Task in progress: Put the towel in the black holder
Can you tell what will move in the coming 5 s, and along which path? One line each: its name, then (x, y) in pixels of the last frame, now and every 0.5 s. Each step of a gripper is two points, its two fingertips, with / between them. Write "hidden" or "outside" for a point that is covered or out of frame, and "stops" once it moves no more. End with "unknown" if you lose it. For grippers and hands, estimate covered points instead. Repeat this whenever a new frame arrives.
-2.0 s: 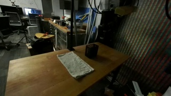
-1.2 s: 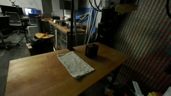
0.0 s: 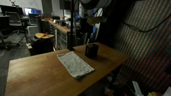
white towel: (75, 65) (75, 65) (75, 65) (75, 65) (75, 65) (76, 64) (75, 63) (76, 61) (79, 55) (81, 48) (86, 43)
gripper: (89, 38)/(81, 42) (83, 45)/(76, 49) (81, 52)/(74, 56) (76, 56)/(69, 59) (76, 58)/(69, 61) (75, 59)/(71, 60) (73, 56)/(73, 56) (75, 51)/(74, 51) (78, 45)/(78, 45) (82, 38)/(82, 38) (90, 33)/(89, 33)

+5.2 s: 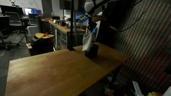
white towel: (88, 41) (88, 43) (89, 46) (88, 48) (87, 49) (87, 49) (87, 48) stops
gripper: (92, 32)/(92, 32) (93, 34)/(93, 35) (95, 38)/(95, 38) (94, 43)/(93, 43) (93, 45)/(93, 45) (93, 48)/(93, 49) (93, 50)/(92, 50) (94, 48)/(92, 49) (96, 41)/(90, 42) (93, 38)/(87, 40) (90, 40)/(85, 41)

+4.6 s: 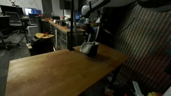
gripper: (92, 38)/(87, 40) (90, 40)/(85, 42) (89, 45)/(84, 47) (87, 45)/(83, 49) (84, 43)/(80, 47) (83, 43)/(81, 48) (81, 43)/(81, 48) (82, 43)/(83, 48) (83, 43)/(84, 46) (85, 43)/(85, 43) (87, 40)/(87, 40)

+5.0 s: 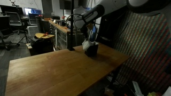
gripper: (87, 40)/(87, 40) (92, 38)/(92, 39) (95, 43)/(95, 43) (92, 47)/(92, 47) (91, 47)/(91, 48) (92, 47)/(91, 48) (93, 40)/(89, 43) (88, 37)/(84, 40) (85, 41)/(81, 44) (84, 42)/(82, 45) (84, 44)/(82, 47)

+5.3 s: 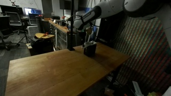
gripper: (84, 44)/(84, 46) (85, 43)/(84, 43) (86, 40)/(86, 40) (90, 39)/(90, 39) (91, 41)/(91, 41) (90, 43)/(89, 43) (89, 47)/(89, 47) (89, 47)/(89, 47) (91, 45)/(88, 47) (90, 39)/(86, 41) (93, 38)/(89, 40)

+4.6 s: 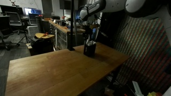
white towel: (90, 46) (90, 46) (90, 46) (90, 46) (90, 46) (89, 45) (88, 45) (88, 47) (88, 49) stops
gripper: (91, 38)/(86, 40) (94, 38)/(89, 41) (94, 41)/(90, 43) (95, 41)/(90, 43) (94, 43)/(92, 44) (92, 42)/(92, 42) (90, 41)/(90, 41) (90, 45)/(90, 45) (91, 49)/(90, 50) (92, 45)/(88, 47) (91, 40)/(86, 42)

